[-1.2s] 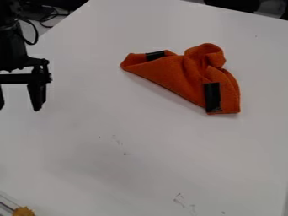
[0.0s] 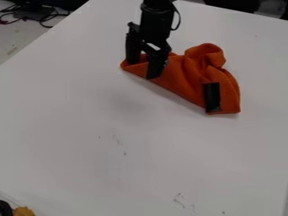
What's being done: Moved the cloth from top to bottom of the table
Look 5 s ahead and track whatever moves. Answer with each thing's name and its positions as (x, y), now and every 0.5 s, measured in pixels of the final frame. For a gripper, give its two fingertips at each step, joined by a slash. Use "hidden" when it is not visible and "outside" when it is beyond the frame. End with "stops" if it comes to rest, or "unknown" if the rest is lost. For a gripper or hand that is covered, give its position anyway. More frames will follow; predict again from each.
orange cloth: (192, 77) (192, 77) (191, 78) (180, 82) (136, 100) (92, 120) (76, 137) (75, 142) stops
black gripper: (131, 64)/(150, 79) (159, 60)/(176, 74) (160, 70)/(179, 83) (146, 83)/(166, 95) (100, 107)/(123, 118) (58, 134)/(85, 142) (41, 143)/(71, 152) (37, 118)/(70, 127) (51, 99)/(85, 106) (77, 92)/(110, 100) (103, 85)/(136, 93)

